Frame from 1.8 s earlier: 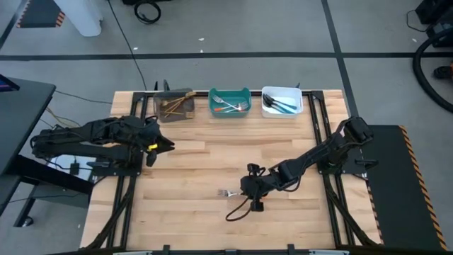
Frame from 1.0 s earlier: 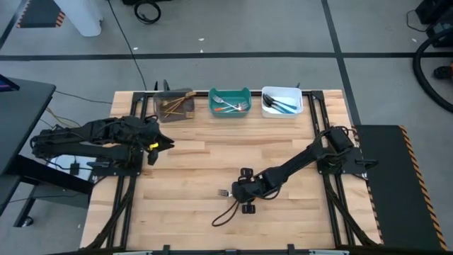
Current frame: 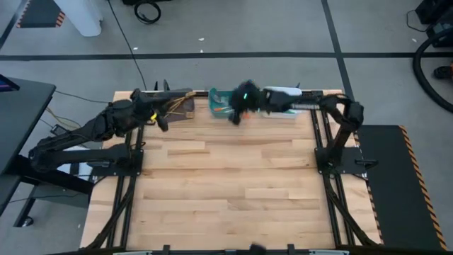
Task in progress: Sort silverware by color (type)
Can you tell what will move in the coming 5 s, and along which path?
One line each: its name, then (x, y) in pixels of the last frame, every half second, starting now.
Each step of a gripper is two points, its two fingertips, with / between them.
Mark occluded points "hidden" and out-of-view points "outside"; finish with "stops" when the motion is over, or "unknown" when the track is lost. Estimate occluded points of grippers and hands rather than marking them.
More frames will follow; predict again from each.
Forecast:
silver fork with orange handle: (233, 110) (228, 104) (225, 101) (223, 101) stops
robot's left gripper: (171, 99)/(174, 102) (160, 86)/(163, 88) (155, 83)/(158, 85) (142, 89)/(146, 90) (132, 98)/(135, 100) (125, 101)/(128, 103) (130, 105)/(132, 107) (133, 106)/(135, 109) (158, 112)/(159, 115) (167, 118)/(169, 120) (168, 119)/(169, 121)
robot's right gripper: (229, 109)/(229, 109) (227, 90)/(228, 90) (229, 92)/(231, 89) (221, 76)/(222, 73) (216, 86)/(218, 83) (233, 89)/(234, 86) (246, 103)/(247, 100) (250, 116)/(252, 114) (250, 118)/(251, 116) (252, 124)/(253, 121) (257, 128)/(259, 126)

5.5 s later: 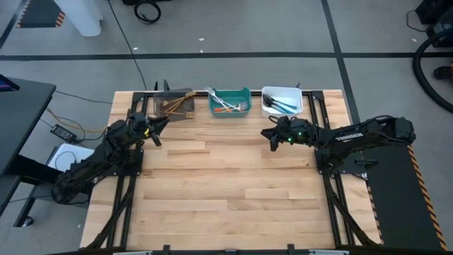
robot's left gripper: (168, 117)/(169, 120) (167, 117)/(169, 119) (167, 117)/(169, 119) (167, 117)/(169, 119) (168, 118)/(170, 120) (174, 130)/(175, 133) stops
robot's right gripper: (261, 132)/(262, 130) (261, 132)/(262, 130) (262, 129)/(263, 127) (271, 128)/(272, 126) (276, 135)/(276, 133) (283, 136)/(282, 134) stops

